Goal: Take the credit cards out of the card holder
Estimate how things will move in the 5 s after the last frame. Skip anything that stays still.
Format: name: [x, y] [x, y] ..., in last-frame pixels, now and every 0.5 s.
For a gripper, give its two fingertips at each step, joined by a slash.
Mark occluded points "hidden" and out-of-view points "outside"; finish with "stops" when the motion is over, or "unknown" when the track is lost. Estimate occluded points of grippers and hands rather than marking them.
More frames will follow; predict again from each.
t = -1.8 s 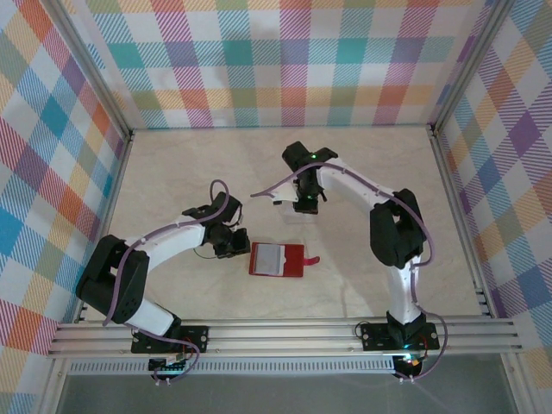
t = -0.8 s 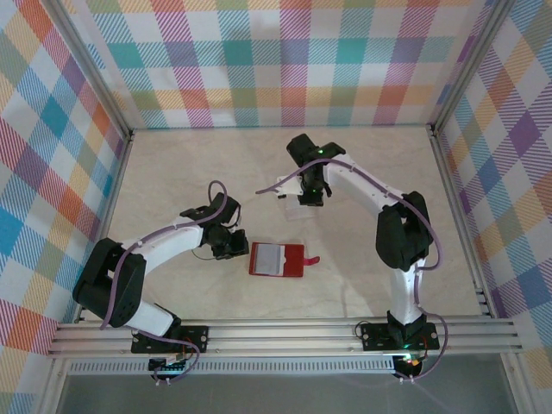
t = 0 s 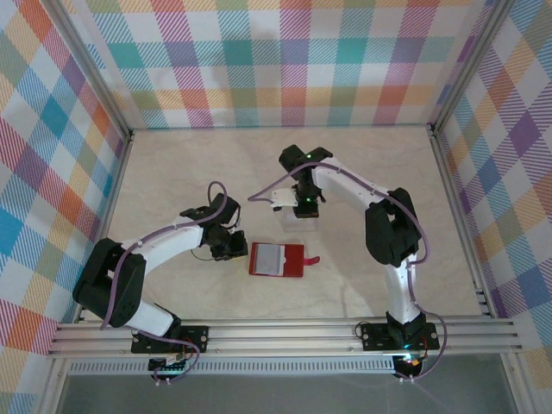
robot's right gripper: [302, 215]/[302, 215] [299, 213]/[298, 208] [298, 208]/[298, 200] [296, 207]/[296, 198] [290, 202]/[297, 192] [290, 235]/[299, 233] [288, 226]/[297, 224] [275, 232]/[283, 231] [258, 256]/[265, 256] [256, 256]/[264, 257] [254, 260]/[262, 260]

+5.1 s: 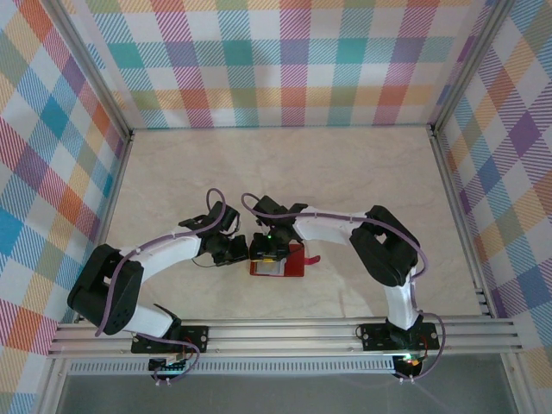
robot's left gripper: [245, 258]/[246, 257] [245, 258]/[246, 257] [245, 258]/[246, 257] [245, 258]/[246, 257] [245, 258]/[247, 258] [249, 256]/[251, 256] [262, 254]/[263, 254] [268, 261]/[269, 261] [269, 261]/[269, 261] [269, 261]/[269, 260] [274, 253]/[274, 253]
robot's right gripper: [254, 260]/[263, 260] [259, 259]/[270, 260] [275, 263]/[289, 262] [285, 258]/[299, 257] [288, 258]/[292, 257] [306, 261]/[316, 260] [299, 253]/[306, 253] [282, 254]/[287, 255] [278, 256]/[286, 258] [283, 257]/[291, 258] [289, 257]/[297, 259]

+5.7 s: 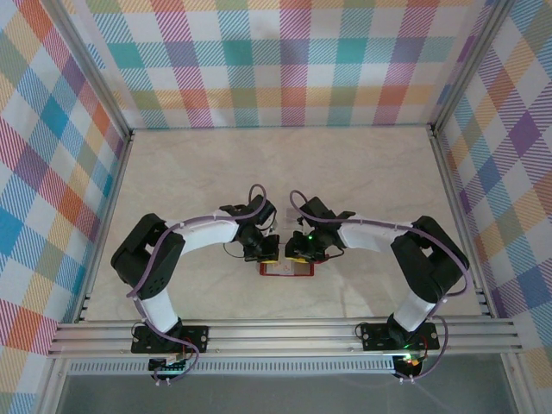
second white credit card: [280, 259] [280, 259] [280, 259] [280, 259] [283, 259] [290, 257] [298, 254] [304, 236] [306, 223] [302, 216] [301, 217]
robot's left gripper: [275, 261]/[275, 261] [275, 261]/[275, 261] [275, 261]/[275, 261] [275, 261]/[275, 261] [275, 261]/[275, 261] [275, 260]/[275, 260] [274, 258]/[274, 258] [271, 252]/[271, 252] [260, 262]/[260, 262] stops
robot's right gripper: [287, 257]/[294, 259] [287, 259]/[293, 261] [285, 260]/[290, 262] [286, 261]/[290, 263] [287, 260]/[288, 260] [293, 258]/[294, 258] [302, 251]/[303, 251] [309, 237]/[309, 236] [312, 227]/[312, 227] [305, 209]/[305, 209] [304, 209]/[304, 209]

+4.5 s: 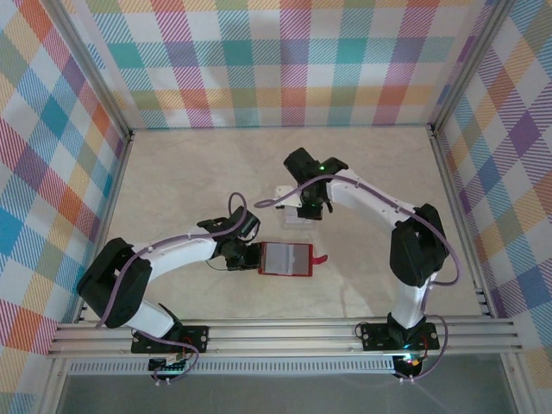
robot's right gripper: [305, 210]/[305, 209] [304, 209]/[304, 209] [303, 215]/[303, 214] [305, 218]/[305, 213] [299, 200]/[300, 192] [290, 200]/[298, 195] [281, 226]/[285, 227] [270, 243]/[274, 244] [268, 255]/[271, 256] [267, 261]/[270, 262] [266, 259]/[266, 259]

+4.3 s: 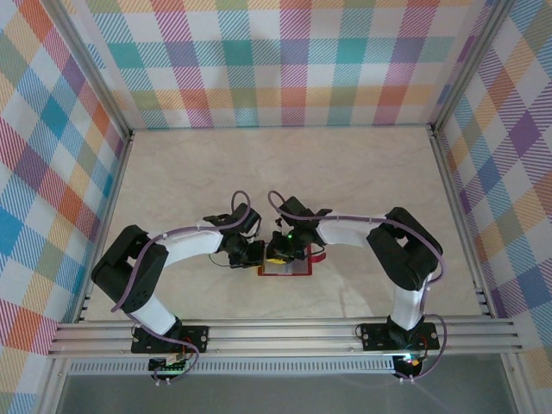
robot's right gripper: [268, 259]/[271, 260] [266, 260]/[269, 261] [265, 259]/[265, 259] [267, 259]/[272, 260] [277, 259]/[285, 261] [289, 258]/[301, 259] [294, 257]/[305, 258] [301, 254]/[312, 254] [280, 256]/[288, 257] [276, 257]/[283, 259] [276, 257]/[284, 259]

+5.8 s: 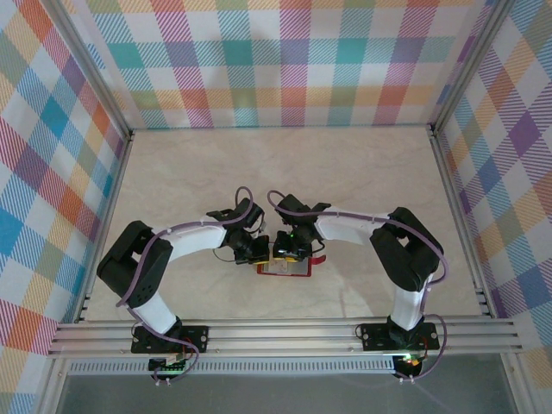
third white credit card: [276, 259] [277, 259] [277, 259] [277, 259] [277, 259] [278, 259] [278, 259] [287, 258] [293, 249] [300, 237] [306, 225]
robot's right gripper: [278, 257]/[287, 258] [281, 252]/[289, 254] [282, 253]/[288, 255] [282, 256]/[288, 258] [283, 257]/[286, 258] [282, 256]/[284, 257] [282, 256]/[282, 256] [290, 255]/[291, 255] [294, 243]/[295, 243] [302, 234]/[302, 233] [313, 228]/[313, 228]

